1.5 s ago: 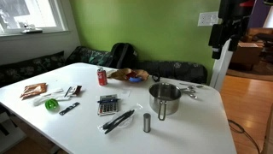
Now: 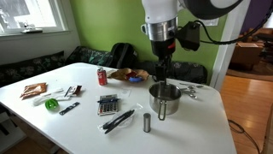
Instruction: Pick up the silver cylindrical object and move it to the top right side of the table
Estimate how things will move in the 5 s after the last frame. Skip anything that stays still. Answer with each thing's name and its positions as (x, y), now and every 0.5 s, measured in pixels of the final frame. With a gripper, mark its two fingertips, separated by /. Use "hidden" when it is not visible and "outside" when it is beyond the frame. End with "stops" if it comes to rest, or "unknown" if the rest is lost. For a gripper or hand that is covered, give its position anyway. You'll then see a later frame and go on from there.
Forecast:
silver metal cylinder: (147, 123) (147, 123) (147, 123) (147, 123) (147, 123) (147, 123) (147, 123) (146, 123) (140, 101) (154, 76) (151, 78)
gripper: (168, 70)/(164, 84) (158, 80)/(156, 93) (157, 103)/(158, 115) (154, 107)/(156, 121) (148, 106)/(149, 120) (146, 107)/(147, 121) (147, 111)/(147, 123) (147, 116)/(148, 122) (143, 94)/(141, 99) (158, 72)/(156, 74) (156, 74)/(153, 76)

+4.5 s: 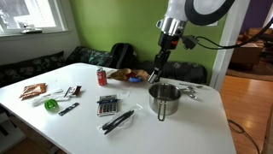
silver metal cylinder: (154, 76) (151, 78) (151, 78) (148, 65) (148, 55) (166, 62) (184, 69) (186, 73) (188, 75) (190, 77) (192, 79)
gripper: (158, 72)/(156, 74) (156, 74)/(153, 76) (156, 74)/(153, 76) (155, 73)/(153, 75) (152, 50)/(148, 51) (175, 58)/(171, 58) (187, 67)/(183, 67) (189, 74)/(184, 73) (192, 74)/(187, 73) (193, 76)/(188, 76) (196, 77)/(190, 76)

